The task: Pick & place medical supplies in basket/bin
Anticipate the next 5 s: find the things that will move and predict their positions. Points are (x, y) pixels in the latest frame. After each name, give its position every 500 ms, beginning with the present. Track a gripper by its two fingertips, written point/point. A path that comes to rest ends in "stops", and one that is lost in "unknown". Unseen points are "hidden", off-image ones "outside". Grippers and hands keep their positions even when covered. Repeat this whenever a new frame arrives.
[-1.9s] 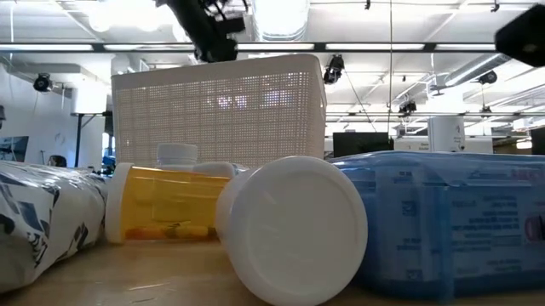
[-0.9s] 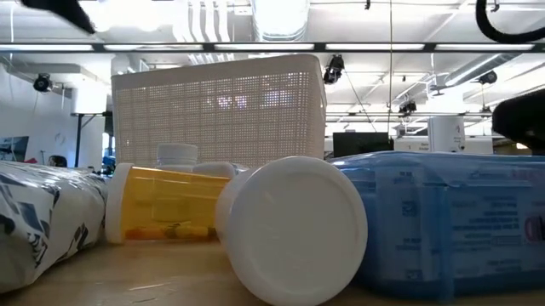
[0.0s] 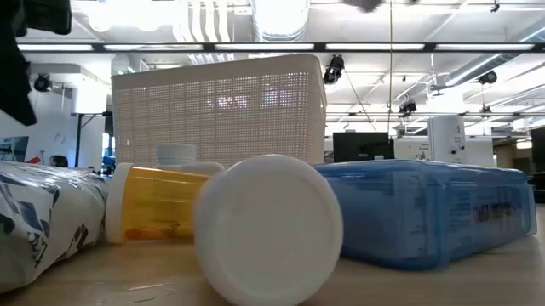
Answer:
white packet with blue print: (44, 221) (44, 221) (44, 221) (48, 221) (57, 219) (87, 203) (105, 213) (146, 131) (189, 42) hidden hidden
large white bottle: (268, 229) (320, 223) (320, 223) (320, 223) (320, 223) (427, 227) (470, 231) (476, 231) (480, 231) stops
orange pill bottle: (169, 205) (169, 205) (169, 205) (173, 205) (187, 204) (263, 215) (314, 221) (319, 221) stops
white bandage roll: (196, 194) (205, 194) (205, 194) (205, 194) (207, 194) hidden (245, 195) stops
robot's left gripper: (18, 119)/(11, 90) outside outside outside outside (56, 192)/(106, 111) (100, 239)/(157, 142) (117, 86)/(135, 40) outside (206, 30)/(214, 7) outside
robot's right gripper: outside/(343, 1) (259, 34)/(269, 55) (304, 0)/(309, 31) outside/(298, 36) outside/(238, 84) (148, 64)/(201, 159) (156, 92)/(207, 181) outside/(209, 34) outside outside/(377, 21) outside/(495, 81)

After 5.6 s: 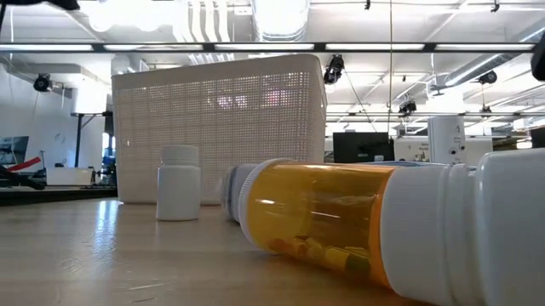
small white pill bottle: (179, 183) (179, 183) (179, 183) (179, 183) (179, 183) (179, 183) (180, 183) (187, 182) (194, 182) stops
robot's left gripper: outside (28, 25)/outside outside (37, 27)/outside (92, 23)/outside (115, 103)/(137, 69) (120, 142)/(134, 131) (145, 180)/(158, 181) (185, 191)/(203, 188) (199, 198)/(215, 196) (216, 145)/(223, 135)
robot's right gripper: outside outside outside outside (271, 21)/(285, 33) outside/(323, 3) outside (384, 30)/(392, 31) (362, 54)/(374, 51) (358, 64)/(371, 61) (358, 62)/(371, 59)

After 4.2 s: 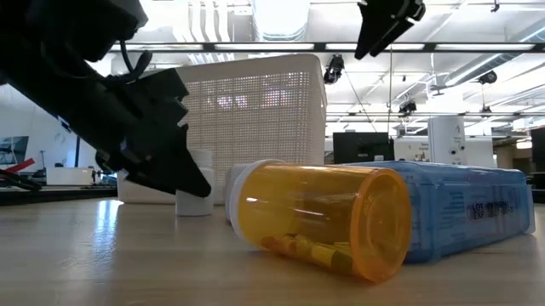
white bandage roll: (253, 195) (253, 195) (253, 195) (253, 195) (253, 195) (253, 195) (253, 195) hidden hidden (219, 46) hidden
robot's left gripper: (191, 193)/(209, 191) (199, 205)/(209, 204) (215, 41)/(222, 24) (232, 45)/(247, 35) (187, 27)/outside (208, 132)/(251, 91) (220, 189)/(279, 166) (192, 214)/(231, 207) outside (218, 42)/(232, 34) outside
robot's right gripper: (357, 59)/(371, 57) (358, 63)/(371, 61) (354, 47)/(368, 48) (346, 23)/(363, 33) (387, 83)/(407, 92) (379, 77)/(404, 88) (404, 76)/(426, 85) (408, 66)/(430, 77) (408, 44)/(423, 59) (400, 14)/(415, 41) (420, 18)/(431, 43)

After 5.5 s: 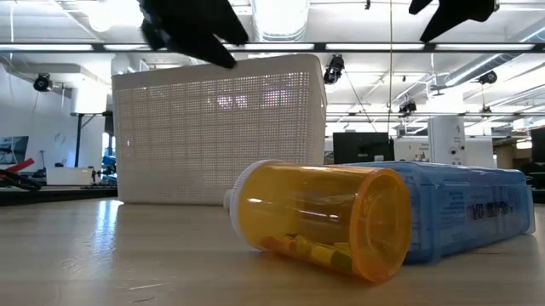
orange pill bottle: (322, 220) (322, 220) (322, 220) (322, 220) (322, 220) (322, 220) (322, 220) (322, 220) (305, 222) (288, 224) (284, 224)
blue plastic case: (422, 212) (422, 212) (422, 212) (422, 212) (422, 212) (422, 212) (422, 212) (422, 212) (412, 212) (394, 212) (381, 214)
robot's left gripper: (236, 63)/(249, 44) (277, 139)/(281, 141) (253, 180)/(252, 190) (248, 204)/(249, 210) (258, 109)/(259, 107) (265, 50)/(269, 49) (250, 31)/(266, 24) (227, 21)/outside (136, 64)/(170, 45) (112, 74)/(147, 56) (100, 87)/(133, 73)
robot's right gripper: (412, 15)/(421, 41) (416, 15)/(425, 41) (412, 19)/(422, 42) (408, 19)/(420, 42) (406, 19)/(419, 42) (401, 17)/(410, 37) (398, 24)/(402, 43) (382, 103)/(360, 110) (347, 167)/(323, 163) (327, 171)/(306, 172) (285, 143)/(271, 148)

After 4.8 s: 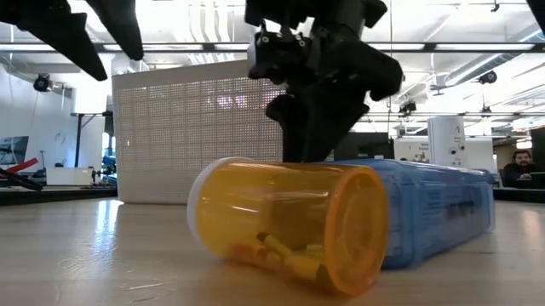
orange pill bottle: (290, 224) (284, 224) (284, 225) (283, 226) (282, 227) (282, 227) (282, 227) (286, 228) (293, 231) (275, 234) (267, 235)
blue plastic case: (382, 213) (383, 214) (389, 216) (395, 218) (400, 219) stops
robot's left gripper: (104, 81)/(138, 64) (93, 90)/(124, 81) (89, 85)/(119, 78) (90, 85)/(119, 77) (90, 84)/(121, 76) (93, 84)/(124, 74) (144, 36)/outside (200, 114)/(97, 94) (268, 149)/(192, 175) (279, 145)/(177, 175) (303, 210)/(175, 288)
robot's right gripper: (306, 170)/(288, 172) (296, 183)/(283, 184) (315, 189)/(301, 190) (340, 210)/(327, 208) (259, 3)/(260, 12) (271, 34)/(284, 44) outside/(310, 7) outside/(375, 15) outside/(415, 22) (416, 1)/(414, 28) (413, 3)/(412, 28)

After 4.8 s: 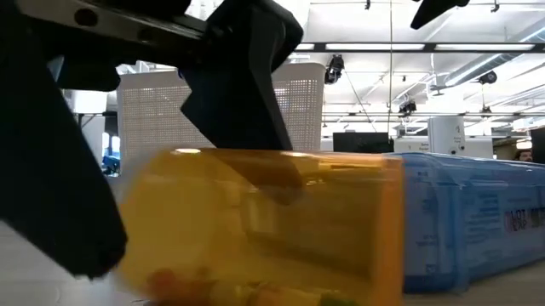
orange pill bottle: (255, 235) (285, 235) (177, 216) (127, 206) (139, 206) (151, 205) (158, 178) (162, 134) (240, 5) hidden hidden
robot's left gripper: (293, 183)/(145, 240) (287, 234)/(208, 291) (164, 188)/(89, 200) (199, 0)/outside (212, 88)/(193, 80) (205, 125)/(147, 112) (197, 211)/(142, 220) (180, 151)/(157, 149) (248, 20)/(247, 20) (236, 69)/(241, 69) (224, 32)/(231, 8)
robot's right gripper: (413, 2)/(412, 28) (413, 4)/(413, 29) (411, 6)/(411, 29) outside/(406, 15) outside/(410, 17) outside/(412, 19) (409, 3)/(417, 22) (411, 5)/(418, 23) (401, 0)/(412, 17) outside/(415, 23) (426, 15)/(435, 46)

